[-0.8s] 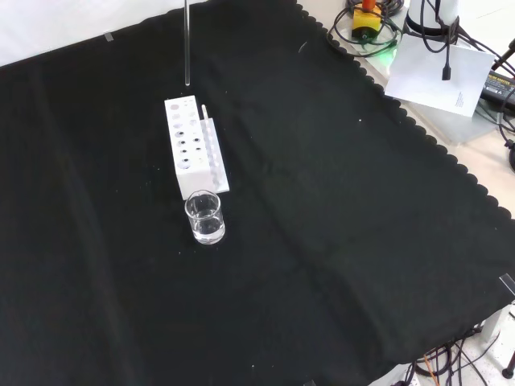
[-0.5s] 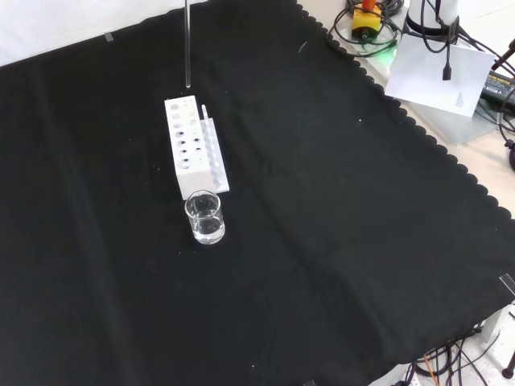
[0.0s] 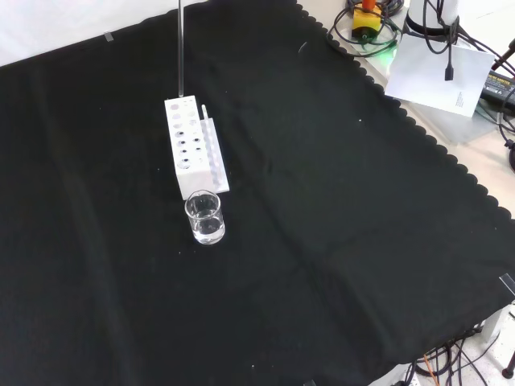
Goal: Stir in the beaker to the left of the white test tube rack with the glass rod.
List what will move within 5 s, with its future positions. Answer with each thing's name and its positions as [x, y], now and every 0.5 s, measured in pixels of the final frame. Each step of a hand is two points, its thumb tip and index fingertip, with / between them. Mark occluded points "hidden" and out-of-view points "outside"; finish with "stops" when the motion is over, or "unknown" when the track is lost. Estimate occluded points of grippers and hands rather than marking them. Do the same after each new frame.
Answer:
glass rod: [181, 25] [184, 59] [186, 86] [190, 117] [188, 139] [190, 152] [195, 164] [199, 175] [201, 181] [190, 180] [192, 175]
white five-fingered robot hand: outside [191, 21]/[179, 23] [193, 46]/[181, 49] [195, 80]/[183, 84] [192, 103]/[180, 109] [194, 119]/[183, 126] [198, 135]/[187, 143] [203, 151]/[191, 159] [204, 157]/[192, 165] [191, 155]/[180, 163] [192, 148]/[181, 156]

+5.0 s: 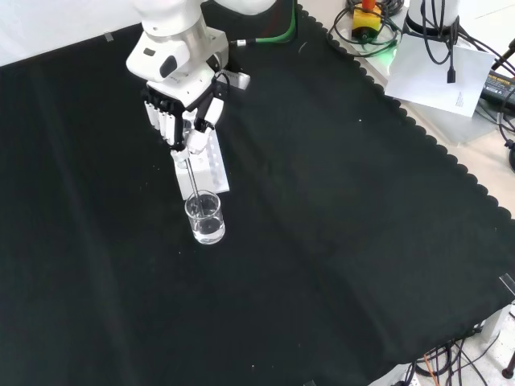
glass rod: [192, 175] [198, 181] [185, 177] [191, 170] [202, 176] [191, 178] [197, 177] [204, 177] [196, 181] [200, 175] [200, 175]
white five-fingered robot hand: [192, 148]/[181, 156] [200, 156]/[188, 164] [185, 152]/[173, 160] [191, 141]/[180, 149] [205, 151]/[194, 159] [193, 152]/[181, 160] [199, 151]/[188, 159] [207, 152]/[197, 160] [199, 155]/[188, 164] [204, 149]/[192, 157] [204, 150]/[193, 158]

